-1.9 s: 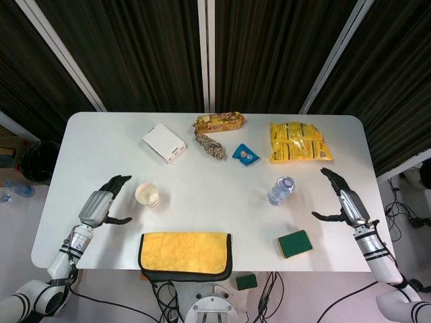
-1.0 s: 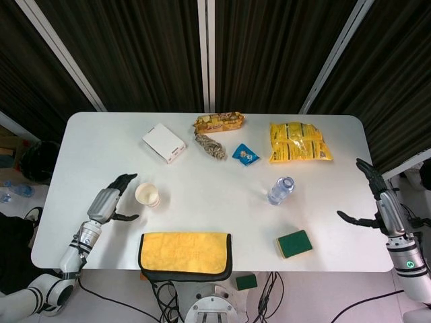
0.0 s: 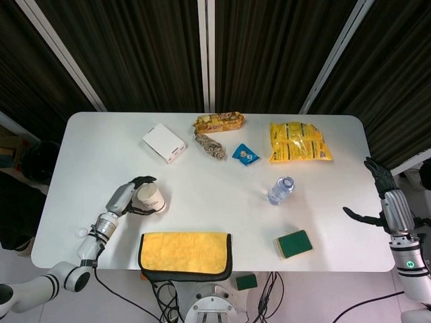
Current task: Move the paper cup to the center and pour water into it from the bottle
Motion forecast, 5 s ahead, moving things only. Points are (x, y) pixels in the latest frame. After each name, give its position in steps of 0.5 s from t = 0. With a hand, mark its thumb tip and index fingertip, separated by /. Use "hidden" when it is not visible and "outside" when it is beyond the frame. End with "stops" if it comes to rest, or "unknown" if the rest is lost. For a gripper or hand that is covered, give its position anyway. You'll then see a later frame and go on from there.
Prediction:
white paper cup: (152, 198) (152, 197) (169, 195) (193, 195) (202, 195) (208, 194) stops
left robot hand: (156, 211)/(156, 179) (156, 209)/(157, 182) (172, 207)/(176, 180) (193, 207)/(201, 181) (201, 206)/(209, 181) (207, 206)/(215, 181) (208, 207)/(217, 178) (203, 209)/(212, 173) (169, 203)/(176, 163) (121, 200)/(118, 157) (94, 201)/(86, 157)
right robot hand: (343, 208)/(364, 161) (342, 207)/(362, 161) (343, 207)/(363, 161) (344, 207)/(364, 161) (346, 207)/(366, 162) (347, 207)/(367, 162) (347, 207)/(367, 162) (346, 207)/(365, 163) (344, 212)/(361, 168) (315, 211)/(326, 169) (286, 211)/(290, 170)

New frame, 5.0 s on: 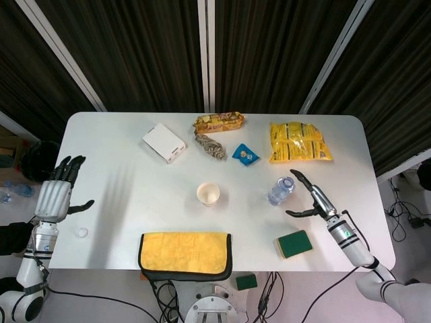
clear plastic water bottle: (281, 190) (281, 190) (281, 190) (281, 190) (286, 189) (289, 182) (270, 174) (250, 169) (240, 171) stops
left robot hand: (94, 201)/(86, 157) (92, 203)/(82, 159) (88, 203)/(77, 160) (87, 205)/(76, 161) (82, 205)/(70, 162) (75, 207)/(60, 164) (75, 211)/(58, 167) (72, 212)/(52, 170) (68, 213)/(47, 170) (66, 212)/(45, 169) (65, 211)/(43, 168)
right robot hand: (286, 211)/(290, 170) (275, 206)/(279, 165) (271, 205)/(270, 173) (269, 199)/(268, 183) (274, 191)/(276, 186) (274, 187)/(276, 179) (262, 184)/(258, 166) (246, 180)/(239, 160) (238, 181)/(229, 159) (235, 184)/(223, 162) (234, 183)/(222, 162)

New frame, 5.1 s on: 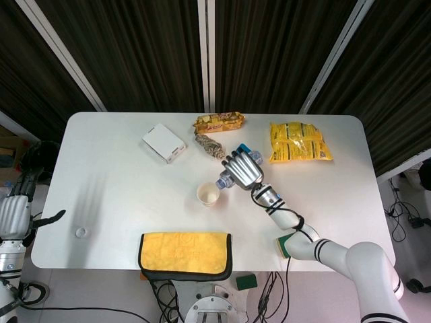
clear plastic water bottle: (240, 170) (239, 169) (236, 168) (234, 168) (233, 167) (234, 166) (235, 165) (234, 164) (233, 165) (231, 168) (231, 173)

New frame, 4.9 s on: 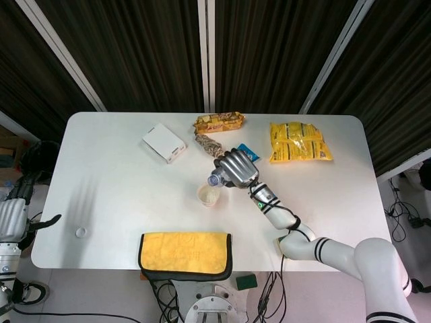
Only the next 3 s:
clear plastic water bottle: (228, 174) (245, 171) (248, 181) (251, 188) stops
left robot hand: (61, 215)/(42, 172) (65, 215)/(47, 172) (66, 215)/(49, 172) stops
right robot hand: (225, 185)/(215, 162) (233, 178)/(236, 162) (234, 187)/(238, 178) (237, 194)/(240, 188) (238, 196)/(240, 187) (256, 200)/(257, 172) (267, 203)/(267, 161)

